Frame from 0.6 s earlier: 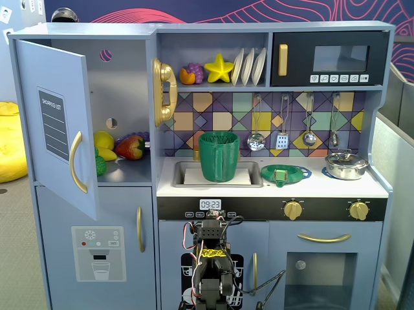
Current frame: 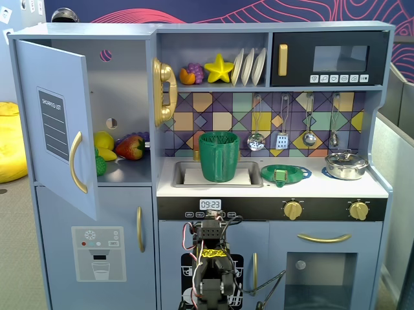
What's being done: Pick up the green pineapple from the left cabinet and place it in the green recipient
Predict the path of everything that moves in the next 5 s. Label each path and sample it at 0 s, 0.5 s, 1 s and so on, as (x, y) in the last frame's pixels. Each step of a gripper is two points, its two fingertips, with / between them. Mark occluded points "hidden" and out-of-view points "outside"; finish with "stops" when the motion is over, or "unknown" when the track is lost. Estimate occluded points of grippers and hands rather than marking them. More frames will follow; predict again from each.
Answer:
gripper: (217, 272)/(216, 272) (138, 195)/(135, 196) (119, 167)/(105, 175) (121, 155)/(104, 162) (116, 153)/(100, 160) (116, 150)/(100, 156) (105, 152)/(90, 159) (113, 152)/(97, 158) (117, 151)/(101, 157) (109, 153)/(94, 159) (105, 153)/(89, 159)

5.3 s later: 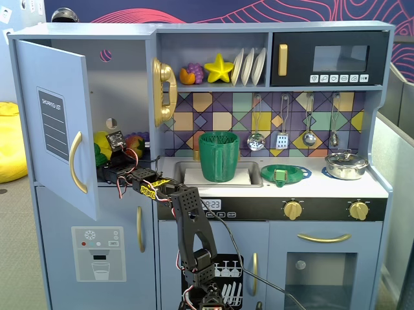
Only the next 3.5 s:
green toy pineapple: (97, 158) (123, 149) (144, 142) hidden hidden hidden hidden hidden
gripper: (103, 153)/(97, 155) (104, 131)/(98, 135) (161, 131)/(155, 134) (208, 108)/(202, 109) (229, 114)/(221, 115) (229, 115)/(212, 116) (221, 196)/(208, 197) (221, 272)/(210, 271)

